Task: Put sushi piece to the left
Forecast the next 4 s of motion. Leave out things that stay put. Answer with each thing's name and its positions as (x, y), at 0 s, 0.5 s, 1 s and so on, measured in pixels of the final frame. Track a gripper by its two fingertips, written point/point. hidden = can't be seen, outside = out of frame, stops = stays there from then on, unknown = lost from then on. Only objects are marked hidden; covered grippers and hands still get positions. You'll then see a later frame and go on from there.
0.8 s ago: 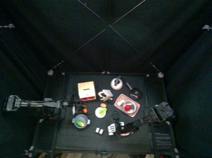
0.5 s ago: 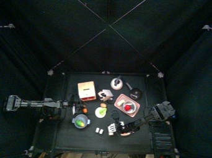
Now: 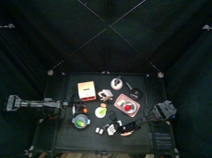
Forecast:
robot's right gripper: (104, 128)/(108, 125) (109, 125)/(114, 123) (106, 130)/(111, 126) (103, 135)/(106, 129) (103, 136)/(105, 130) stops

